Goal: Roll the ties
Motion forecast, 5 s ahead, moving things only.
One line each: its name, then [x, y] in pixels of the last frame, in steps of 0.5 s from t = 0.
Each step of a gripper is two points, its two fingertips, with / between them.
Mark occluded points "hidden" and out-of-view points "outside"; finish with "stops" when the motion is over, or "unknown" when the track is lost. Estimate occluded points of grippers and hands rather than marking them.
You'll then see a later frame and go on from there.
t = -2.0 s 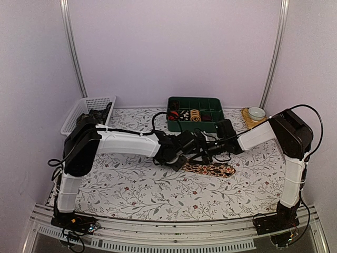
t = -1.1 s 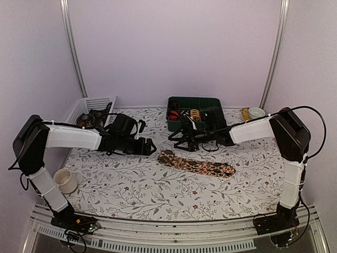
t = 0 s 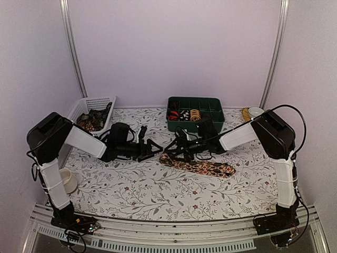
robot's left gripper: [154, 154]/[162, 149] [158, 160]/[166, 155] [162, 160]/[168, 156] [165, 160]/[168, 158] [165, 157]/[168, 156] [160, 150]/[164, 151] [163, 150]/[166, 152] [164, 149]/[170, 154] [169, 151]/[176, 157] [172, 153]/[182, 162] [176, 140]/[189, 150]
robot's right gripper: [165, 151]/[172, 158] [165, 152]/[172, 159] [166, 152]/[172, 159] [166, 152]/[172, 159] [172, 153]/[178, 162] [182, 141]/[187, 149] [188, 146]/[194, 155] [194, 150]/[200, 159] [193, 150]/[200, 160] [193, 150]/[199, 160] [192, 147]/[199, 156]

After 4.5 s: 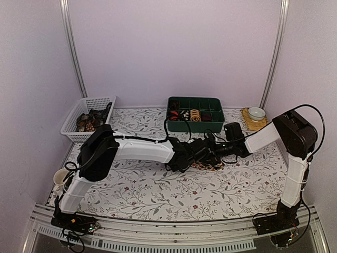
robot's left gripper: [172, 153]/[182, 162] [176, 139]/[190, 149] [146, 136]/[160, 138] [145, 143]/[158, 141] [150, 149]/[163, 144] [156, 156]/[167, 150] [163, 156]/[171, 150] [169, 157]/[175, 153] stops
robot's right gripper: [193, 150]/[199, 160] [192, 146]/[198, 156] [173, 134]/[179, 142] [164, 139]/[170, 147] [167, 147]/[174, 155] [170, 148]/[176, 155] [172, 148]/[177, 155] [172, 147]/[178, 155] [171, 146]/[178, 151] [176, 151]/[184, 149] [186, 141]/[194, 137]

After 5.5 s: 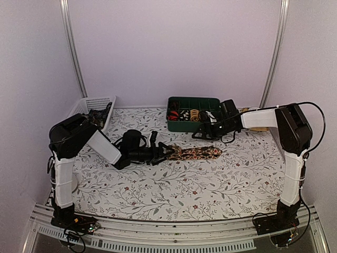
robot's left gripper: [166, 157]/[173, 151] [168, 155]/[175, 149] [169, 155]/[174, 150] [170, 154]/[173, 152] [172, 151]/[176, 149] [171, 148]/[176, 149] [168, 148]/[173, 148] [167, 148]/[173, 149] [167, 148]/[172, 149] [166, 148]/[171, 148] [162, 148]/[172, 149]
robot's right gripper: [193, 137]/[202, 138] [193, 148]/[202, 150] [191, 154]/[200, 155] [193, 157]/[205, 158] [196, 154]/[209, 155] [184, 133]/[194, 135] [185, 147]/[190, 148] [185, 154]/[189, 155] [183, 157]/[188, 157] [181, 152]/[189, 153] [178, 142]/[189, 141]

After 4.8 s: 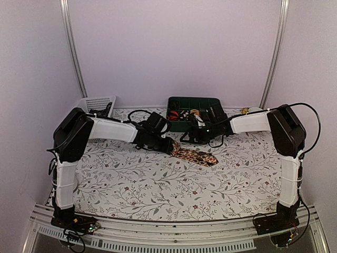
red and black patterned tie: [193, 155] [190, 155] [189, 154] [189, 155] [190, 156] [188, 165] [184, 173] [182, 178] [182, 178] [182, 178] [184, 175]
robot's left gripper: [165, 147]/[172, 149] [153, 147]/[167, 148] [149, 137]/[164, 134] [142, 143]/[157, 141] [141, 144]/[156, 142] [135, 151]/[149, 149] [129, 156]/[145, 154] [142, 160]/[155, 157] [150, 172]/[161, 167] [156, 174]/[166, 170] [159, 171]/[165, 170]
robot's right gripper: [180, 140]/[189, 142] [176, 147]/[187, 139] [166, 150]/[175, 136] [166, 153]/[173, 142] [168, 154]/[172, 146] [165, 167]/[167, 160] [158, 183]/[163, 167] [164, 175]/[174, 161] [178, 159]/[188, 157] [175, 168]/[184, 169] [177, 172]/[185, 173]

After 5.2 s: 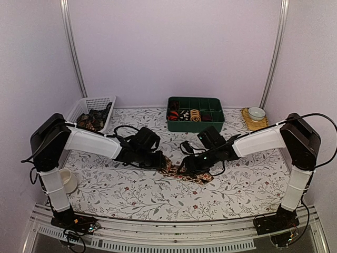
robot's left gripper: [160, 165]/[165, 164] [161, 157]/[166, 159] [166, 157]/[171, 163] [169, 159]/[176, 167] [170, 153]/[183, 168] [163, 142]/[184, 155] [133, 145]/[152, 145] [139, 147]/[156, 144] [150, 154]/[164, 151] [161, 162]/[172, 158] [168, 164]/[175, 160]
robot's right gripper: [178, 172]/[187, 173] [188, 157]/[198, 158] [194, 158]/[204, 160] [195, 157]/[205, 159] [196, 155]/[206, 158] [189, 140]/[197, 144] [166, 142]/[174, 146] [165, 152]/[173, 156] [169, 161]/[177, 164] stops

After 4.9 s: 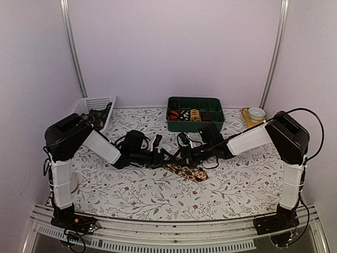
red and black patterned tie: [185, 170] [185, 170] [185, 169] [182, 162] [179, 159] [177, 159] [175, 159] [171, 162] [176, 166] stops
robot's left gripper: [168, 164]/[175, 160] [170, 164]/[173, 162] [170, 162]/[173, 161] [166, 155]/[170, 155] [165, 151]/[169, 152] [165, 149]/[169, 151] [161, 148]/[165, 150] [160, 148]/[164, 150] [164, 152]/[168, 155] [167, 155]/[170, 158] [165, 156]/[173, 165]
robot's right gripper: [171, 163]/[178, 165] [171, 163]/[178, 165] [169, 161]/[177, 163] [185, 126]/[191, 129] [188, 154]/[198, 157] [185, 157]/[193, 160] [183, 163]/[186, 164] [179, 169]/[181, 169] [178, 166]/[186, 167] [194, 158]/[204, 161] [196, 153]/[207, 158]

